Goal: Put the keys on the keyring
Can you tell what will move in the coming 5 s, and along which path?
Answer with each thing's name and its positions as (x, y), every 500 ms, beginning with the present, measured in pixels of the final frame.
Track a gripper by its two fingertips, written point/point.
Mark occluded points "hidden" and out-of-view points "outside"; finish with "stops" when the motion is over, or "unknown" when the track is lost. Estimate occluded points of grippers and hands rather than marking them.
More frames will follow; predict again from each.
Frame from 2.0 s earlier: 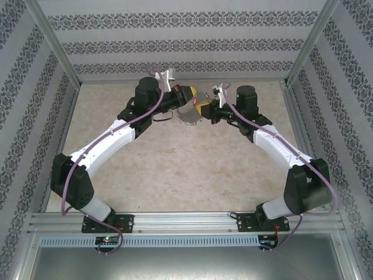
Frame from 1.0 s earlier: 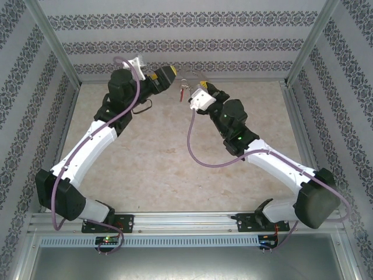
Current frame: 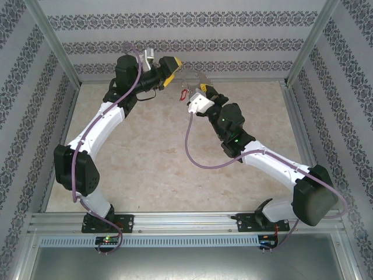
large metal keyring plate: (194, 77) (192, 82) (192, 82) (192, 81) (196, 75) (197, 74) (195, 75) (199, 72) (204, 67) (209, 62) (201, 63)
key with red tag: (184, 93) (181, 97) (181, 96) (178, 99) (183, 98) (188, 99) (187, 99) (192, 96) (198, 93) (204, 89) (200, 92)
robot's left gripper: (173, 75)/(180, 64) (177, 73)/(180, 67) (181, 75)/(184, 70) (181, 75)/(181, 75) (183, 70)/(183, 70) (184, 69)/(184, 69) (182, 75)/(182, 75) (183, 74)/(183, 74) (185, 76)/(185, 75) (188, 83)/(193, 75) (178, 75)/(191, 74)
robot's right gripper: (200, 87)/(202, 85) (196, 89)/(198, 88) (196, 88)/(198, 86) (195, 88)/(196, 87) (210, 87)/(223, 78) (233, 84)/(248, 82) (223, 80)/(230, 86) (214, 75)/(216, 83) (210, 74)/(210, 76) (217, 67)/(217, 67) (219, 61)/(219, 62)

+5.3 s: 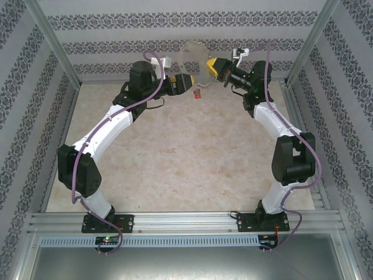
large metal keyring plate: (196, 64) (194, 66) (191, 68) (190, 67) (186, 66) (178, 70) (174, 71) (176, 69) (178, 68) (180, 68) (182, 68)
key with red tag: (197, 93) (195, 94) (193, 95) (191, 94) (190, 93) (186, 92) (184, 91) (186, 90) stops
robot's left gripper: (180, 80)/(192, 79) (181, 78)/(190, 76) (184, 77)/(189, 76) (186, 77)/(188, 77) (186, 74)/(186, 74) (178, 83)/(178, 83) (176, 77)/(176, 76) (179, 73)/(179, 73) (182, 73)/(182, 72) stops
robot's right gripper: (208, 62)/(208, 63) (205, 65)/(205, 66) (203, 66)/(203, 66) (201, 66)/(201, 67) (205, 55)/(203, 63) (211, 80)/(212, 85) (194, 98)/(197, 97) (188, 98)/(193, 93) (187, 91)/(193, 86) (188, 89)/(190, 88) (186, 94)/(186, 94)

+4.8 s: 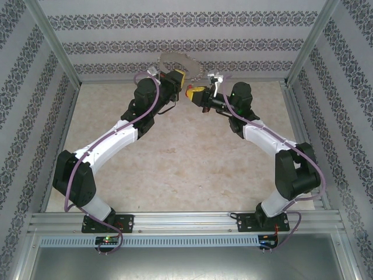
robot's right gripper: (188, 92)/(188, 92) (187, 96)/(187, 96) (193, 103)/(196, 100) (200, 91)/(202, 89) (190, 87)/(192, 85) (193, 78)/(195, 77) (194, 80)/(195, 79) (193, 83)/(194, 83) (195, 81)/(197, 81) stops

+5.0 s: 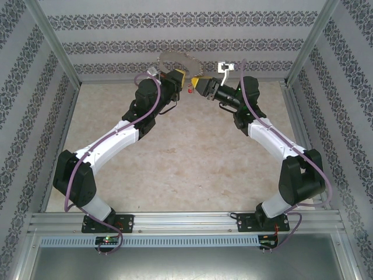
large metal keyring plate: (181, 66) (182, 68) (183, 68) (183, 68) (183, 68) (184, 68) (184, 68) (184, 69) (183, 69) (183, 69) (182, 76)
robot's left gripper: (183, 72)/(183, 72) (185, 75)/(185, 75) (185, 75)/(185, 75) (185, 76)/(185, 75) (185, 76)/(185, 75) (186, 76)/(186, 76) (186, 76)/(186, 76) (186, 76)/(186, 76) (186, 76)/(186, 76) (185, 75)/(185, 75) (181, 89)/(184, 80)
robot's right gripper: (192, 80)/(195, 80) (191, 82)/(194, 81) (194, 81)/(195, 81) (197, 81)/(199, 81) (198, 81)/(198, 81) (199, 81)/(201, 80) (197, 81)/(200, 80) (196, 81)/(199, 80) (195, 81)/(197, 80) (196, 80)/(196, 80) (201, 80)/(201, 80)

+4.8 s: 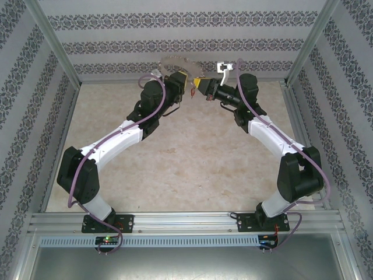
large metal keyring plate: (182, 69) (182, 85) (184, 96) (182, 99) (181, 97) (180, 96) (181, 96) (184, 100) (195, 112) stops
key with red tag: (193, 92) (198, 96) (199, 99) (195, 101) (193, 100) (190, 99) (189, 96) (191, 96) (198, 103) (198, 109) (196, 110)
robot's left gripper: (185, 77)/(186, 74) (176, 96)/(182, 89) (185, 102)/(192, 102) (188, 105)/(195, 106) (190, 103)/(198, 105) (192, 101)/(193, 101) (192, 103)/(192, 103) (182, 98)/(182, 98) (172, 95)/(172, 95) (178, 101)/(184, 103) (188, 113)/(194, 116)
robot's right gripper: (196, 80)/(196, 80) (201, 83)/(201, 83) (200, 89)/(200, 89) (197, 90)/(197, 90) (194, 91)/(194, 91) (194, 91)/(194, 91) (195, 91)/(195, 91) (201, 92)/(201, 92) (204, 95)/(204, 95) (203, 101)/(203, 101) (199, 104)/(199, 104)

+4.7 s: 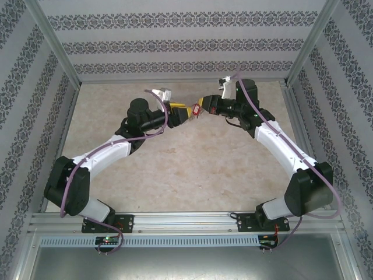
large metal keyring plate: (194, 112) (193, 113) (192, 115) (190, 119) (190, 123) (189, 124) (191, 126) (190, 126) (191, 126) (194, 120) (192, 113)
key with red tag: (196, 110) (196, 109) (195, 109) (196, 112) (197, 116) (196, 113) (196, 112) (195, 112) (195, 113) (197, 106) (198, 100)
robot's left gripper: (185, 106)/(191, 109) (183, 116)/(191, 120) (179, 116)/(187, 121) (181, 97)/(188, 101) (186, 103)/(188, 107) (190, 106)/(191, 110) (192, 106)/(192, 110) (193, 105)/(194, 109) (194, 107)/(194, 107) (196, 103)/(196, 103) (195, 96)/(195, 96)
robot's right gripper: (200, 102)/(200, 102) (199, 104)/(199, 104) (199, 104)/(199, 104) (197, 107)/(197, 107) (198, 111)/(198, 111) (197, 107)/(197, 107) (196, 106)/(197, 106) (194, 108)/(194, 108) (195, 108)/(195, 107) (202, 98)/(206, 94) (206, 103)/(209, 101)

